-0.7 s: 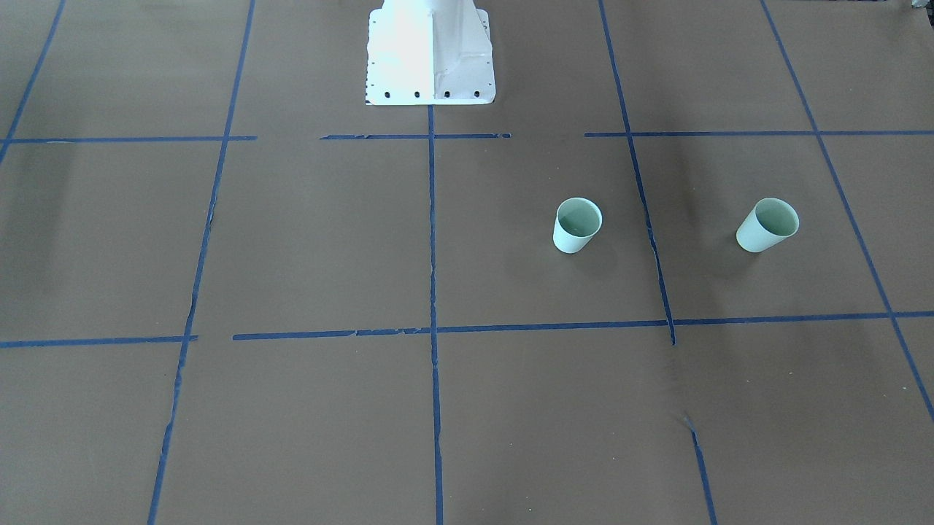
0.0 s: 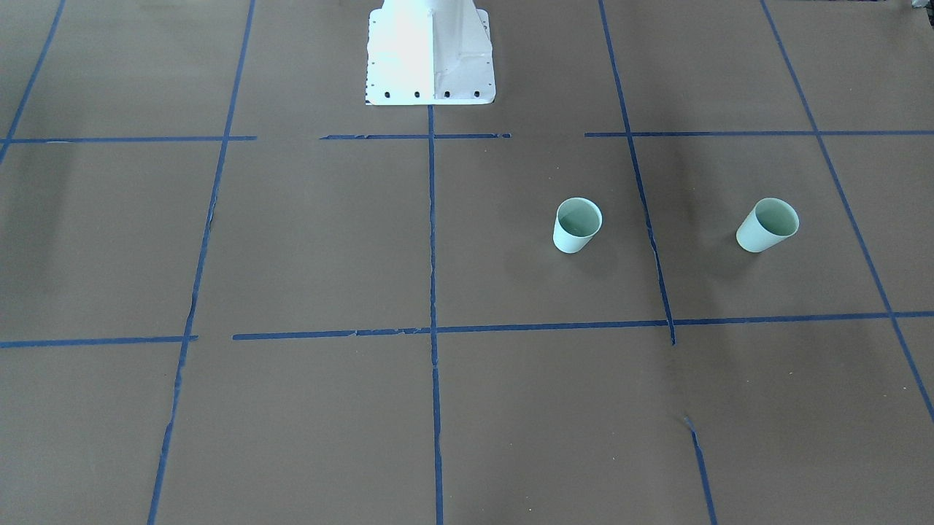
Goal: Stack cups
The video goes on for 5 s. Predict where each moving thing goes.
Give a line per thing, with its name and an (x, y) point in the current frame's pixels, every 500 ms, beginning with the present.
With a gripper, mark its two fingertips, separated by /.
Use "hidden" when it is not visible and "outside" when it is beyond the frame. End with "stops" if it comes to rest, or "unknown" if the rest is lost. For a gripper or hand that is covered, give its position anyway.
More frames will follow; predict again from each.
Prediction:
mint green cup: (766, 225) (766, 225) (766, 225) (766, 225) (766, 224) (762, 220) (759, 216) (703, 207) (647, 198) (614, 195) (600, 196)
robot's left gripper: outside outside outside/(905, 197) (868, 197)/(823, 204) (819, 208)/(778, 215) (792, 214)/(762, 218) (774, 212)/(773, 212) (766, 187)/(765, 187) (688, 184)/(687, 184) (613, 188)/(612, 188) (608, 189)/(606, 189)

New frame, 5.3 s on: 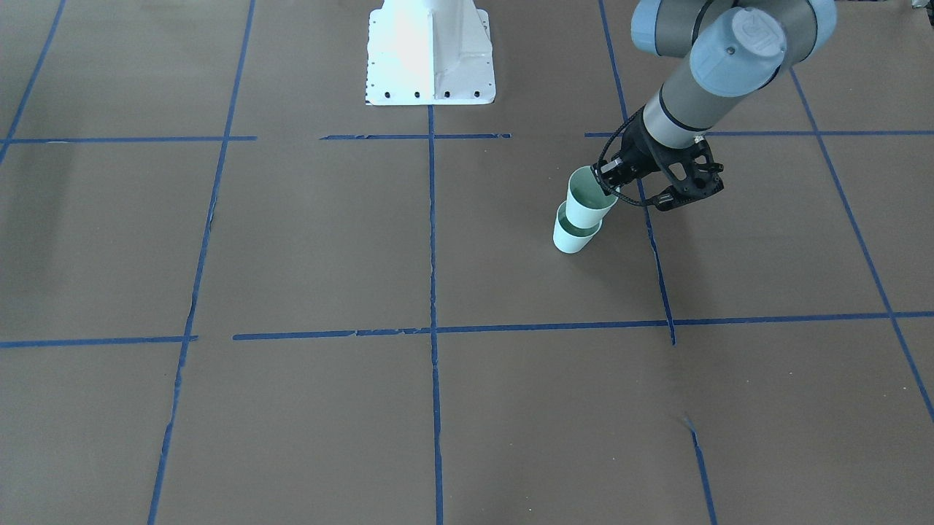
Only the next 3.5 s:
mint green cup: (591, 197) (582, 213) stops
robot's left gripper: (608, 189)/(606, 190) (626, 183)/(593, 192) (718, 206)/(665, 208) (901, 223)/(840, 219) outside outside stops

